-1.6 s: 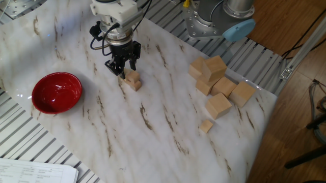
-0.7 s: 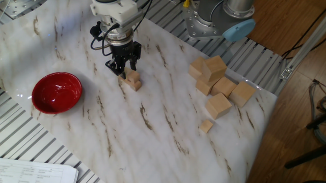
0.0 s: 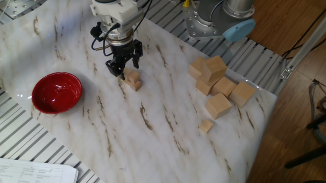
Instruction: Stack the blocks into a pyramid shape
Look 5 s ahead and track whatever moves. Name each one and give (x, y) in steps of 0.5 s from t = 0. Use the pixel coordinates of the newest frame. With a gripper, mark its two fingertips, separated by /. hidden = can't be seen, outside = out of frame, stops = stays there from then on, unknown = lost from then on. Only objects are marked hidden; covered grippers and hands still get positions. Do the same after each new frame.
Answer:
gripper: (137, 68)/(124, 79) (139, 67)/(125, 79) (140, 70)/(126, 81) (139, 73)/(127, 82) (137, 74)/(127, 82) (137, 74)/(126, 82) (138, 72)/(126, 81) (141, 70)/(125, 81) (145, 76)/(130, 86) (155, 82)/(140, 90) (161, 90)/(146, 97)

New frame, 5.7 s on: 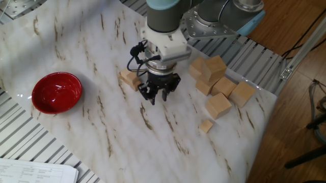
gripper: (163, 99)/(154, 102) (154, 99)/(153, 99) (149, 94)/(149, 94) (154, 90)/(154, 90) (157, 92)/(156, 92) (160, 92)/(160, 92) (175, 101)/(174, 101) (191, 110)/(191, 110) (207, 118)/(207, 117) (211, 122)/(211, 122) (209, 126)/(209, 126)

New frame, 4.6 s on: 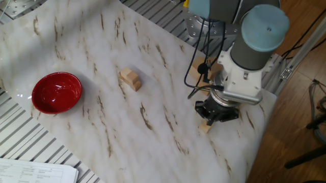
gripper: (211, 122)/(211, 122) (208, 126)/(208, 126) (207, 126)/(204, 126) (213, 127)/(205, 129) (214, 124)/(203, 129) (214, 122)/(203, 129) (209, 123)/(202, 131) (209, 123)/(202, 132) (212, 121)/(205, 130) stops

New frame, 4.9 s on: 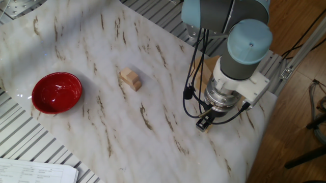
small wooden cube: (206, 126) (206, 126) (206, 126) (205, 126) (202, 124) (189, 120) (177, 113) (167, 103) (166, 101) (161, 99) (159, 98)
gripper: (212, 119)/(203, 129) (212, 120)/(203, 130) (210, 122)/(205, 128) (208, 123)/(206, 124) (202, 122)/(202, 122) (191, 119)/(191, 119) (176, 109)/(176, 109) (167, 101)/(167, 101) (168, 98)/(167, 98) (163, 97)/(162, 97) (160, 96)/(159, 96)

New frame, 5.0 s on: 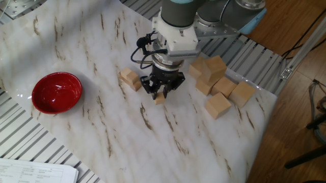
small wooden cube: (159, 98) (153, 88) (143, 74) (137, 68) (135, 67) (134, 68) (132, 68) (130, 65) stops
gripper: (160, 96)/(159, 96) (154, 87)/(153, 87) (143, 72)/(142, 72) (136, 65)/(136, 66) (136, 65)/(135, 65) (133, 67)/(133, 67) (132, 66)/(132, 66) (127, 61)/(127, 61) stops

